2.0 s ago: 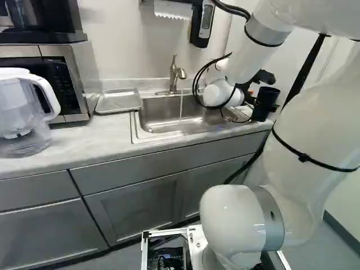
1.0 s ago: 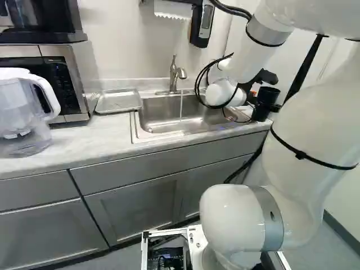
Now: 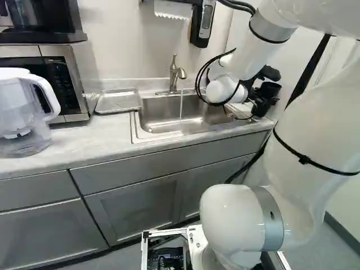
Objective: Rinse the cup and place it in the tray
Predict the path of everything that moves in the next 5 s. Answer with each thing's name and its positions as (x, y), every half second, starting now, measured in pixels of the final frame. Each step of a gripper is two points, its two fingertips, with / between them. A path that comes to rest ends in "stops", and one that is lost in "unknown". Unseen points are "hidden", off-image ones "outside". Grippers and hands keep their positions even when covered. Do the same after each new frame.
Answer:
dark cup: (265, 100) (265, 91) (259, 82) (251, 77) (243, 75) hidden hidden hidden hidden hidden hidden
robot gripper: (262, 96)/(275, 101) (261, 88)/(275, 93) (255, 79)/(270, 83) (245, 74)/(261, 77) (235, 72)/(251, 74) (227, 72)/(244, 73) (220, 71)/(236, 72) (213, 72)/(229, 73) (210, 78)/(226, 79) (206, 84)/(223, 85) (203, 88)/(219, 88)

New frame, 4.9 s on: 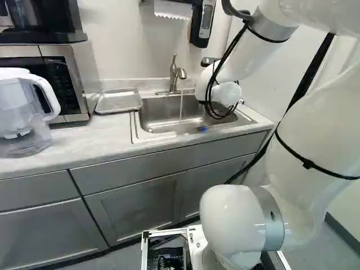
dark cup: hidden hidden hidden hidden (193, 95) (186, 96) stops
robot gripper: (204, 88)/(220, 88) (201, 88)/(217, 89) (197, 90)/(214, 90) (192, 92)/(208, 93) (185, 93)/(201, 93) (178, 93)/(194, 93) stops

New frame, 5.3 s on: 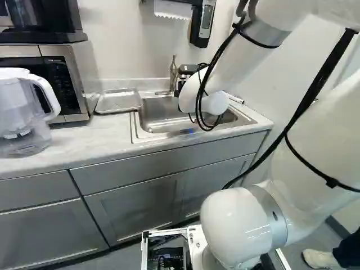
dark cup: (186, 96) (186, 96) (186, 96) (186, 96) (186, 96) (186, 96) (186, 96) (186, 96) (186, 96) (184, 96) (177, 96)
robot gripper: (177, 93)/(193, 93) (177, 93)/(193, 93) (177, 93)/(193, 93) (177, 93)/(193, 93) (177, 93)/(193, 93) (177, 93)/(193, 93) (177, 93)/(193, 93) (177, 93)/(193, 93) (177, 93)/(193, 93) (176, 94)/(192, 94) (169, 94)/(186, 94)

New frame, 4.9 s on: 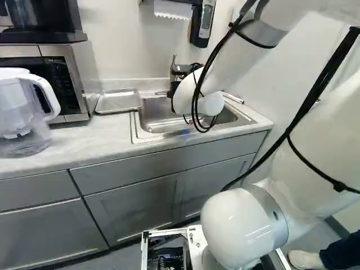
dark cup: (179, 97) (172, 94) (165, 92) (158, 88) (155, 82) (153, 78) (152, 78) (150, 78) (149, 78) (147, 76) (147, 75)
robot gripper: (170, 94)/(187, 94) (163, 92)/(180, 92) (156, 89)/(173, 89) (149, 85)/(167, 85) (146, 78)/(164, 79) (145, 73)/(162, 76) (145, 71)/(161, 78) (146, 68)/(160, 79) (147, 66)/(158, 81) (148, 64)/(156, 82) (150, 63)/(153, 82)

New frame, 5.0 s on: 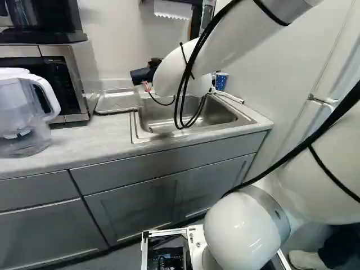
robot gripper: (150, 63)/(153, 82) (152, 63)/(151, 82) (154, 63)/(149, 81) (156, 64)/(148, 81) (154, 63)/(149, 81) (153, 63)/(150, 82) (151, 63)/(153, 82) (149, 64)/(155, 82) (147, 66)/(157, 81) (146, 68)/(159, 80) (145, 70)/(161, 78)

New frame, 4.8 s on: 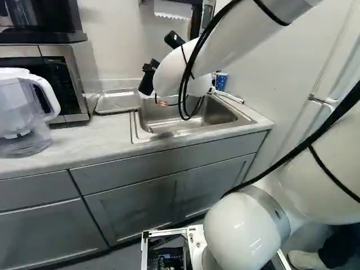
dark cup: (151, 78) (152, 78) (154, 78) (148, 77) (138, 75) (130, 74) (127, 76) (125, 80) (122, 85) (121, 88) (120, 88)
robot gripper: (145, 69)/(160, 79) (145, 71)/(162, 77) (145, 74)/(163, 75) (139, 74)/(157, 74) (129, 72)/(147, 71) (120, 71)/(139, 70) (117, 74)/(136, 73) (115, 77)/(134, 76) (112, 82)/(131, 82) (109, 86)/(133, 85) (105, 87)/(137, 85)

